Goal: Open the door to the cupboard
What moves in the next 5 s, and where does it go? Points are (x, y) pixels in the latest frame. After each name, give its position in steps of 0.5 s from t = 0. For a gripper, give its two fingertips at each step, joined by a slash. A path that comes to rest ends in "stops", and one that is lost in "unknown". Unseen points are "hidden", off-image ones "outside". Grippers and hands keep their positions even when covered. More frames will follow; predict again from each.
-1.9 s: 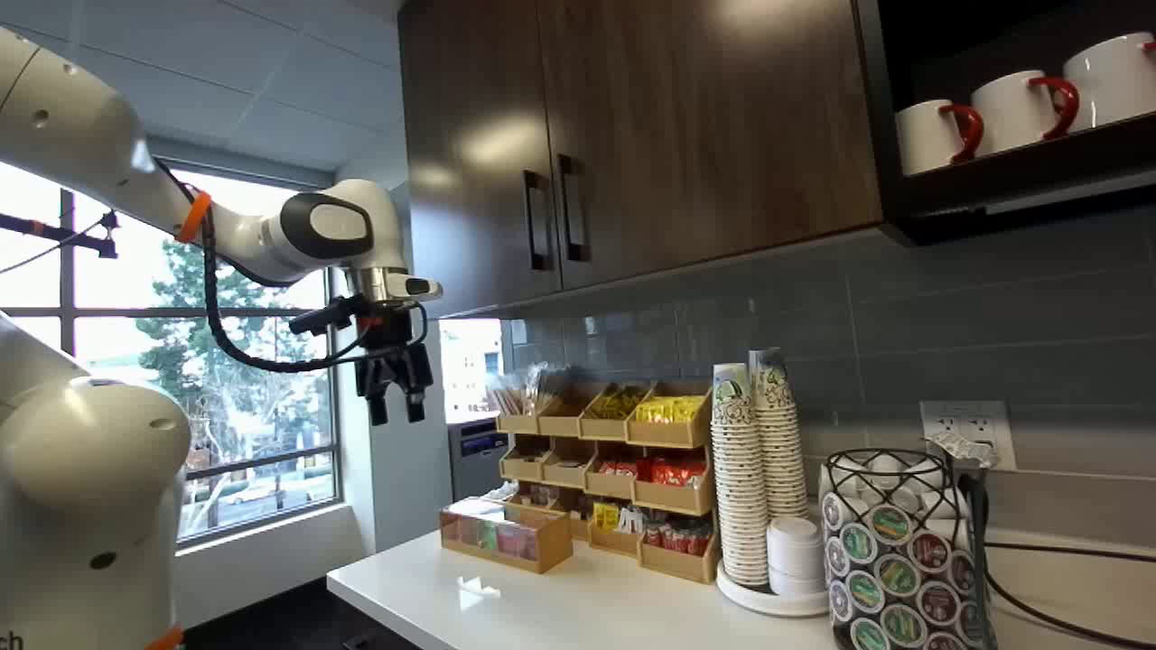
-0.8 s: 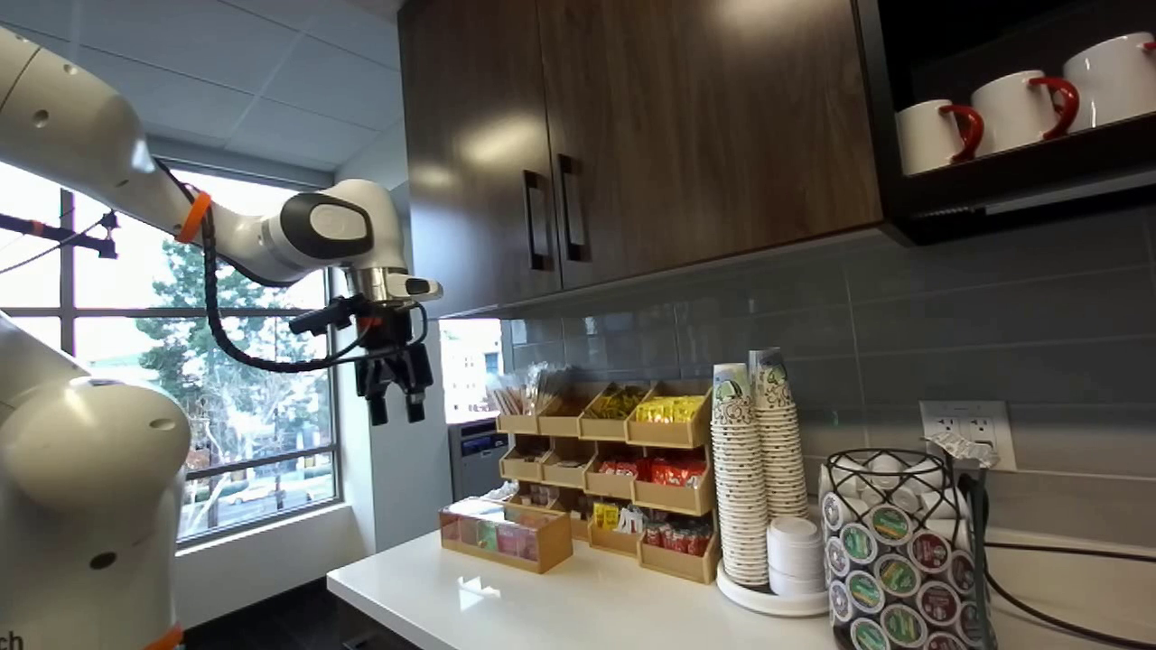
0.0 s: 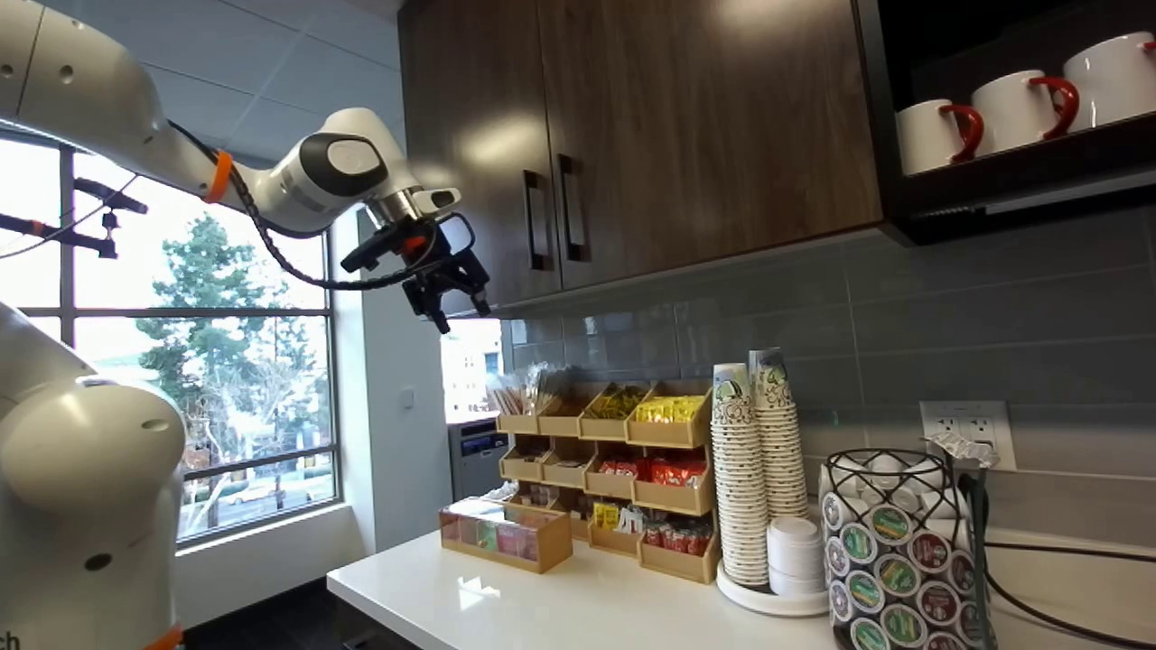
gripper: (489, 316)/(453, 333) (497, 304)/(461, 322) (520, 272)/(485, 286) (546, 242)/(508, 252) (548, 237)/(508, 241) (553, 236)/(513, 241) (559, 235)/(518, 239) (564, 234)/(523, 237) (570, 232)/(529, 235) (571, 233)/(530, 235) (571, 234)/(546, 234)

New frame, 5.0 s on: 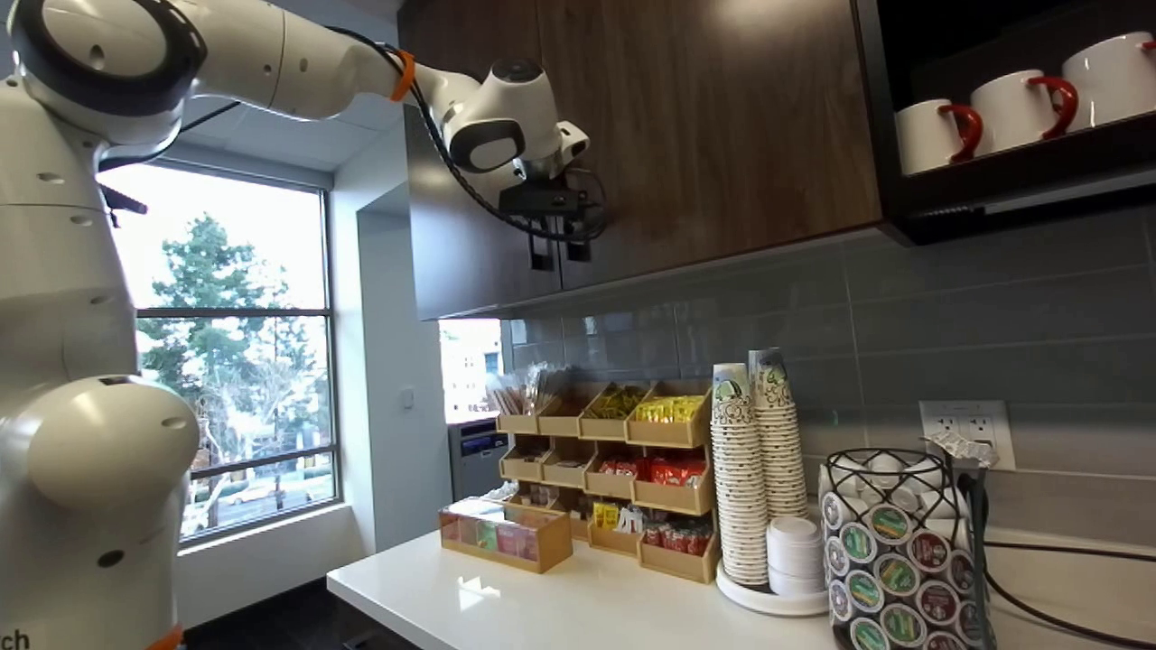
gripper: (571, 234)/(546, 234) (571, 234)/(562, 234) (571, 234)/(562, 234) (572, 215)/(563, 216) (581, 187)/(562, 189) (562, 212)/(520, 209) (564, 222)/(522, 217) (567, 218)/(525, 211) (561, 222)/(537, 216) (549, 218)/(540, 216) (538, 214)/(529, 211)

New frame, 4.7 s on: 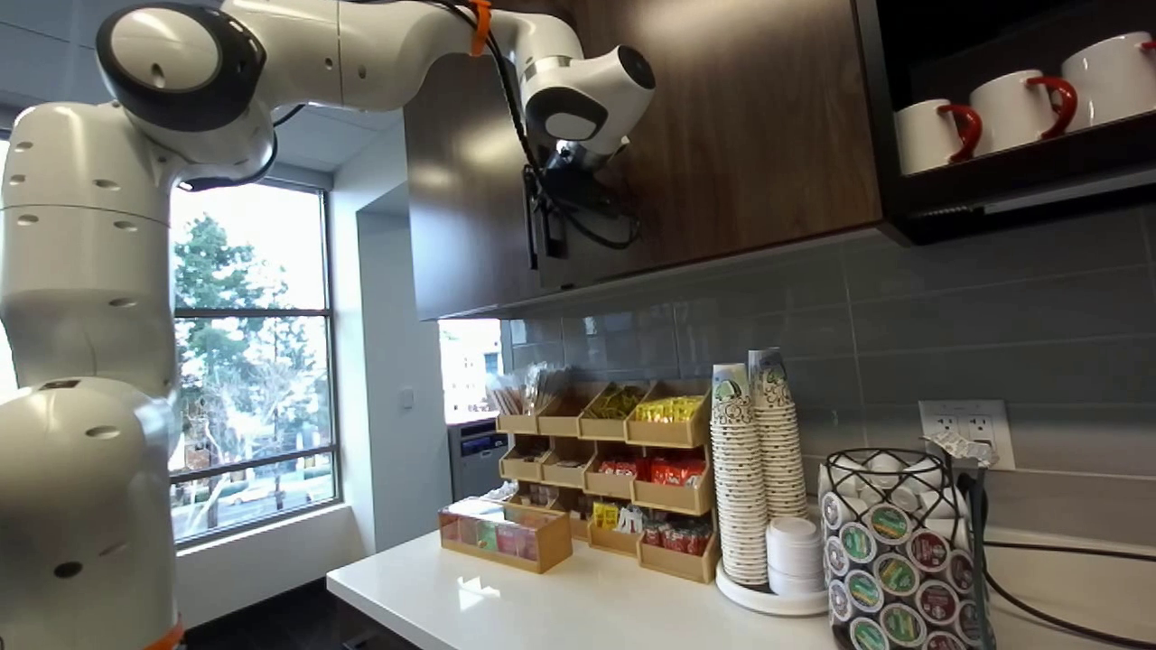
gripper: (544, 217)/(535, 214) (531, 208)/(521, 206) (513, 189)/(502, 186) (517, 179)/(504, 178) (521, 181)/(513, 181) (545, 178)/(507, 179) (551, 179)/(500, 181) (548, 182)/(498, 183) (553, 187)/(504, 186) (572, 210)/(528, 207) (580, 213)/(538, 209)

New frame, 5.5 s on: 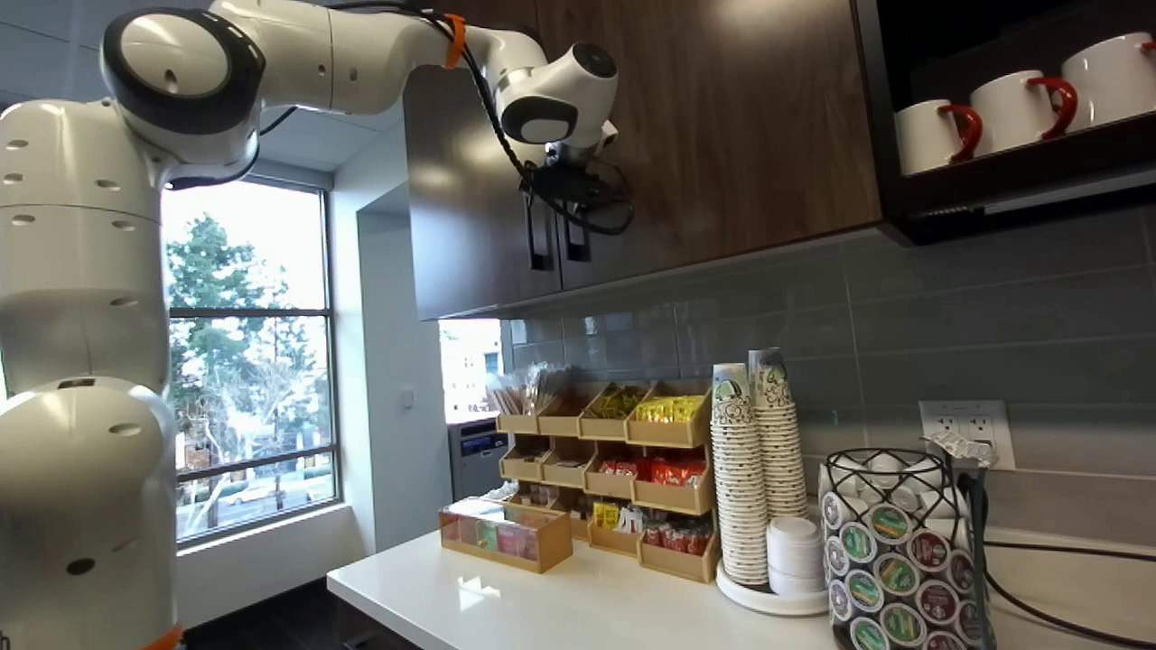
dark wooden cupboard door: (701, 128) (701, 128) (701, 128) (696, 128) (688, 127) (673, 125) (657, 123) stops
gripper: (573, 215)/(532, 207) (563, 218)/(523, 208) (562, 217)/(541, 212) (555, 215)/(545, 212) (540, 210)/(530, 207) (507, 195)/(496, 191) (483, 178)/(471, 173) (475, 170)/(462, 164) (471, 166)/(457, 160) (470, 165)/(457, 159) (472, 164)/(443, 151)

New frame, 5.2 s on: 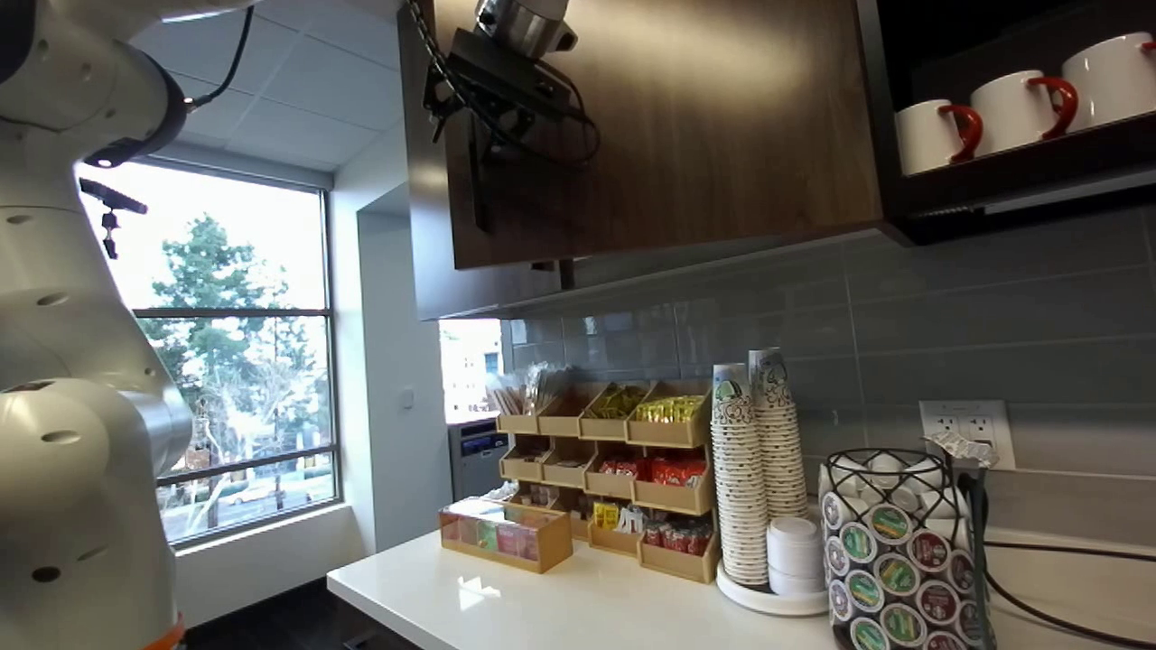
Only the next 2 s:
gripper: (480, 161)/(438, 142) (540, 141)/(477, 125) (529, 104)/(464, 99) (509, 45)/(446, 62) (477, 37)/(416, 58)

